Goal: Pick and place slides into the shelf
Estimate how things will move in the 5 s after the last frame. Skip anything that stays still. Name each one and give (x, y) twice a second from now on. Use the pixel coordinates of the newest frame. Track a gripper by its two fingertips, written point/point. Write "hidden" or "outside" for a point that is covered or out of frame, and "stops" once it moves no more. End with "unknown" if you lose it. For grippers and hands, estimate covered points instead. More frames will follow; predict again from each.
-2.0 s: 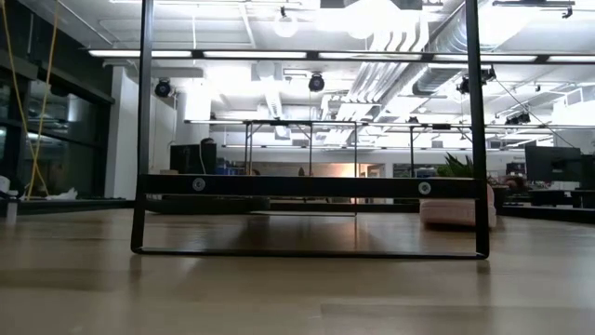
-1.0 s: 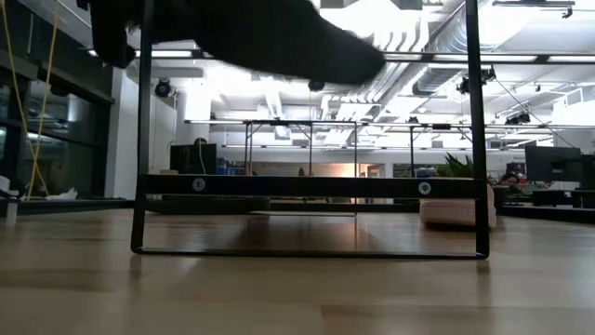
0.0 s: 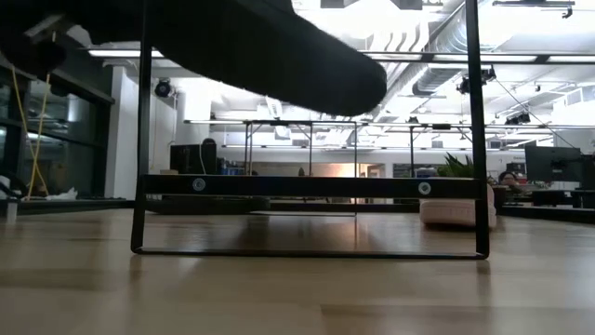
black slide sandal: (255, 49) (253, 46) (263, 80) (272, 91) (281, 101) (289, 112) (294, 126) (298, 139) stops
robot's left gripper: (191, 18)/(189, 20) (186, 25)/(184, 28) (192, 52)/(190, 56) (186, 48)/(183, 52) (196, 74)/(194, 79) (185, 90)/(182, 94) (193, 116)/(190, 120) (198, 147)/(195, 151) (206, 141)/(191, 160) (202, 147)/(187, 166) (208, 140)/(183, 170)

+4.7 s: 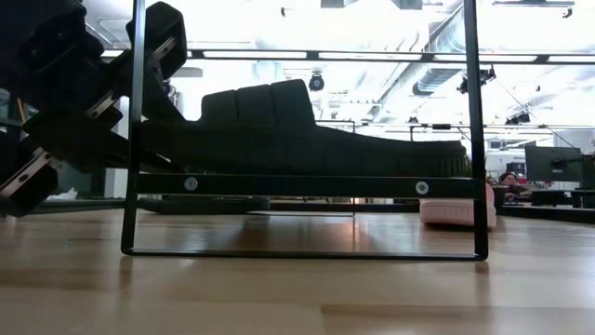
robot's left gripper: (205, 144)/(185, 167) (208, 141)/(182, 171) (183, 153)/(159, 181) (184, 154)/(161, 181) (189, 140)/(167, 168) (183, 147)/(161, 175) (169, 130)/(147, 158) (145, 109)/(120, 132) (160, 51)/(147, 66) (157, 10)/(152, 20) outside

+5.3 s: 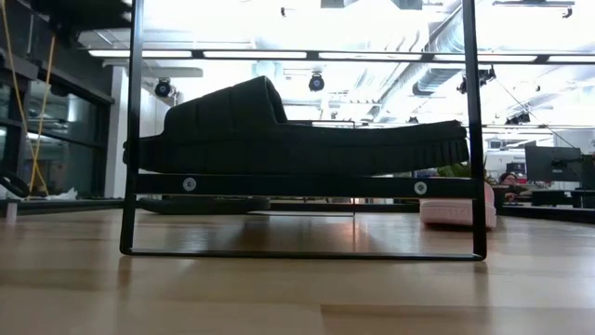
robot's left gripper: (136, 17)/(136, 5) (127, 42)/(129, 30) (125, 53)/(129, 40) (139, 18)/(140, 1) (174, 62)/(179, 51) (185, 83)/(192, 76) (185, 114)/(192, 107) (167, 146)/(174, 138) (155, 169)/(163, 161) (160, 181)/(169, 175) (161, 180)/(170, 173)
robot's right gripper: outside outside/(320, 3) (315, 1)/(317, 10) (315, 1)/(317, 10) (314, 0)/(317, 10) (319, 5)/(321, 15) stops

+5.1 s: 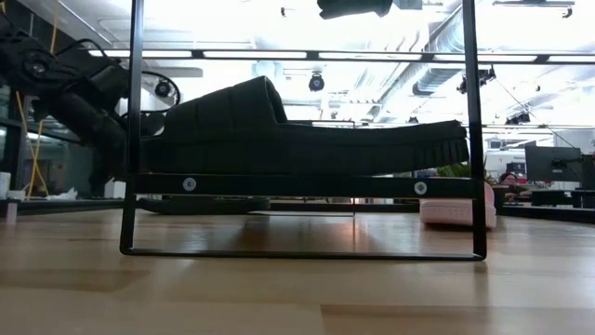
robot's left gripper: (161, 180)/(170, 173) (163, 178)/(172, 171) (163, 178)/(172, 171) (164, 177)/(173, 170) (191, 136)/(195, 125) (192, 141)/(197, 133) (201, 149)/(208, 142) (176, 171)/(182, 166) (165, 173)/(172, 170) (166, 188)/(174, 185) (180, 182)/(188, 177)

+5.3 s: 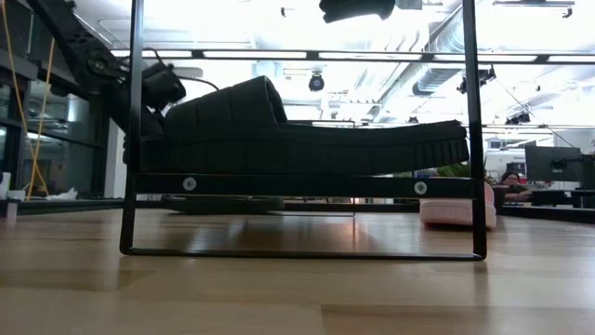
black slide sandal: (221, 198) (225, 195) (230, 192) (230, 190) (228, 173) hidden hidden hidden (218, 91) (228, 80) (240, 80)
robot's left gripper: (192, 186)/(200, 182) (211, 187)/(219, 181) (217, 180)/(224, 174) (222, 175)/(223, 174) (225, 167)/(225, 166) (216, 135)/(216, 135) (198, 111)/(199, 111) (194, 84)/(194, 84) (196, 67)/(196, 67) (200, 52)/(200, 52) (212, 60)/(212, 60)
robot's right gripper: (322, 9)/(324, 20) (323, 10)/(325, 21) (323, 11)/(325, 21) (323, 11)/(325, 21) outside/(318, 9) outside/(318, 2) outside outside outside stops

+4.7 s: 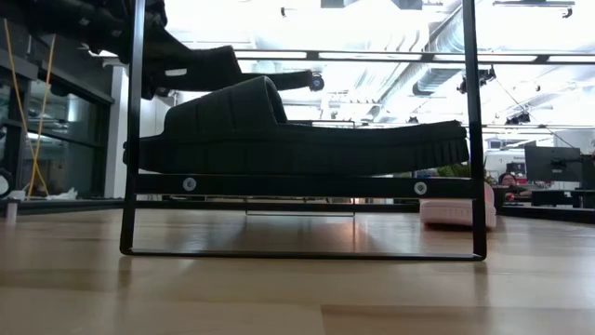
black slide sandal: (232, 75) (245, 83) (246, 79) (252, 80) (258, 80) (262, 78) (260, 80) (265, 102) (272, 98) (280, 94) (284, 95)
robot's left gripper: (202, 55)/(202, 55) (214, 61)/(214, 61) (211, 56)/(211, 56) (213, 62)/(213, 62) (225, 61)/(225, 61) (219, 53)/(219, 53) (212, 53)/(212, 52) (219, 71)/(218, 70) (223, 66)/(223, 66) (229, 74)/(229, 73) (233, 71)/(232, 70)

